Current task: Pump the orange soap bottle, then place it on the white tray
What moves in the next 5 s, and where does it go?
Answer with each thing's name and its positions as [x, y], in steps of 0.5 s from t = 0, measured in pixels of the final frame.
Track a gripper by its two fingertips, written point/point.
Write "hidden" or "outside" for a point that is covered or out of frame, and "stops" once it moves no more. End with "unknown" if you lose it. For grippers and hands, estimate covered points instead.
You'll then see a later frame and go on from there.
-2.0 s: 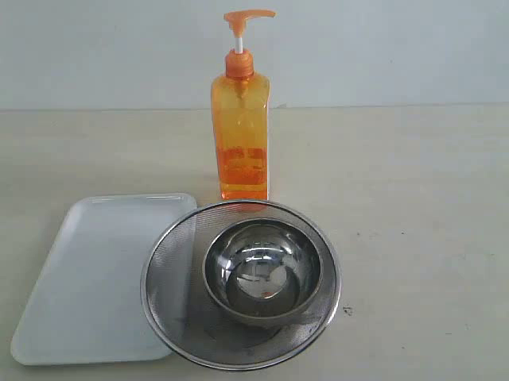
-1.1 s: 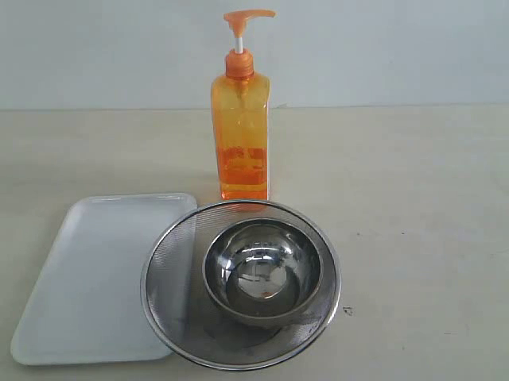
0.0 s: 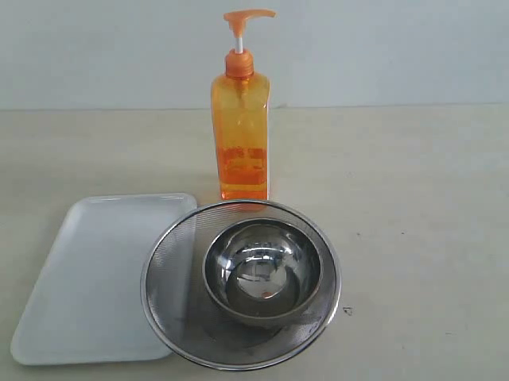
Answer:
orange soap pump bottle: [242, 123] [242, 123] [242, 123] [242, 123] [242, 123] [242, 123] [248, 121] [260, 118] [272, 118] [336, 119] [401, 120]
robot's left gripper: outside outside [96, 105]/[100, 107] [178, 137]/[182, 138] [192, 110]/[267, 128] [215, 116]/[287, 131] [217, 101]/[287, 110] [239, 101]/[305, 111] [242, 100]/[285, 106] [277, 53]/[323, 62] [362, 29]/[412, 51]

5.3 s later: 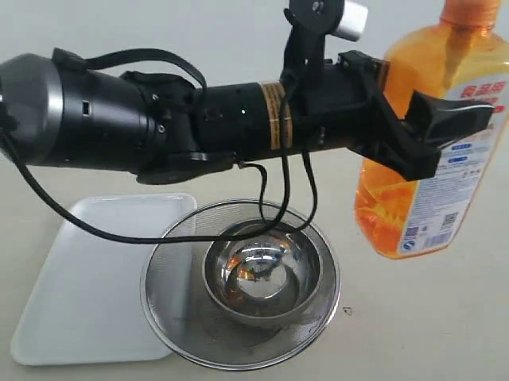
orange soap pump bottle: [439, 121] [422, 151] [398, 200] [411, 214] [407, 217] stops
round metal mesh strainer: [241, 285] [241, 285] [235, 287] [231, 288] stops
robot's left gripper: [432, 71]/[486, 104] [402, 127]/[473, 150] [356, 179]/[421, 199] [379, 179]/[448, 200] [368, 164]/[454, 191] [376, 167]/[475, 206] [370, 152]/[479, 192] [316, 160]/[437, 223] [96, 209]/[157, 296] [50, 229]/[87, 328] [58, 246]/[89, 355]

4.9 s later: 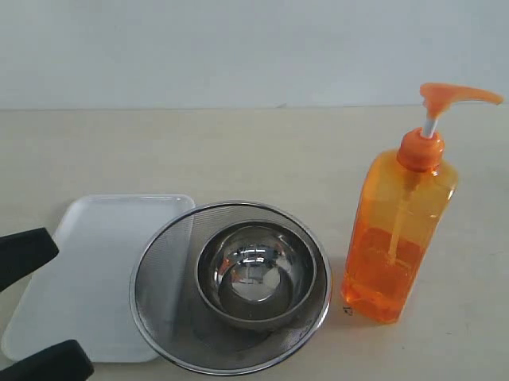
orange soap pump bottle: [403, 218] [403, 218] [403, 218] [403, 218] [403, 218] [401, 218] [394, 217] [387, 215] [384, 214] [398, 208] [413, 200]
robot's left gripper: [55, 242]/[87, 349] [58, 245]/[89, 360] [54, 239]/[86, 352] [54, 239]/[86, 352] [54, 239]/[86, 353] stops
robot's right gripper: outside outside [495, 90]/[495, 90] [473, 154]/[473, 154] outside [445, 179]/[445, 179] [384, 250]/[439, 230] [371, 219]/[454, 201] [354, 219]/[441, 199] [404, 226]/[452, 221] [367, 235]/[451, 221]

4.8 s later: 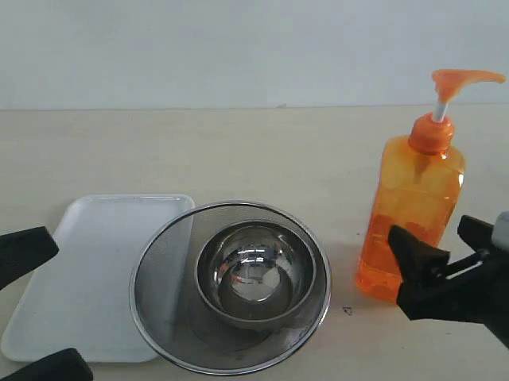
orange soap pump bottle: [414, 201] [411, 199] [409, 198] [410, 196] [410, 190] [394, 196] [384, 218] [376, 236] stops
robot's left gripper: [55, 241]/[87, 356] [55, 241]/[87, 356] [55, 241]/[87, 356] [55, 241]/[87, 356] [55, 241]/[87, 356] [55, 241]/[87, 356] [55, 241]/[87, 356] [55, 241]/[87, 356] [59, 246]/[80, 367] [67, 264]/outside [56, 249]/[58, 253]
robot's right gripper: [393, 231]/[458, 220] [359, 199]/[445, 193] [355, 204]/[441, 205] [357, 197]/[443, 203] [374, 190]/[432, 192] [357, 213]/[416, 195] [364, 245]/[425, 217] [357, 253]/[413, 217] stops

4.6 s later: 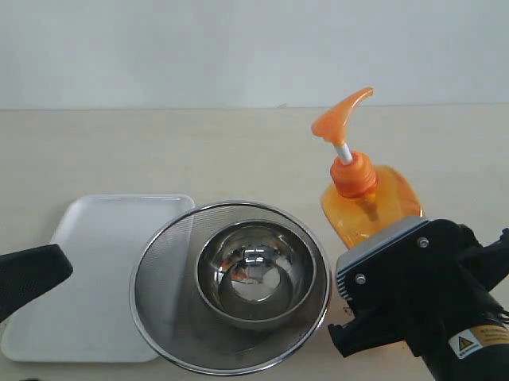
robot's left gripper: [67, 260]/outside [62, 214]/[64, 218] [157, 3]/[162, 7] [205, 8]/[209, 11] [228, 43]/[229, 45] [355, 103]/[356, 108] [393, 100]/[394, 104] [338, 88]/[339, 92] [320, 117]/[322, 120] [316, 68]/[318, 72] [340, 111]/[341, 114]

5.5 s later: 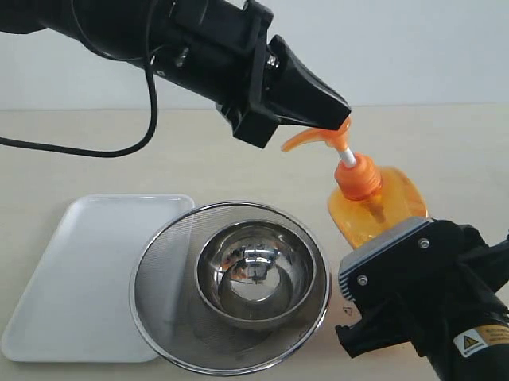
orange soap pump bottle: [383, 237] [385, 239] [386, 239] [390, 238] [382, 238] [372, 238] [372, 238] [386, 237] stops
robot's left gripper: [343, 121]/[344, 124] [343, 129]/[345, 131] [345, 127]/[347, 130] [350, 132]/[352, 135] [333, 118]/[334, 120] [293, 35]/[295, 39] [317, 111]/[318, 113] [345, 118]/[347, 121] [341, 131]/[343, 133] [341, 130]/[343, 133] [262, 86]/[264, 89]

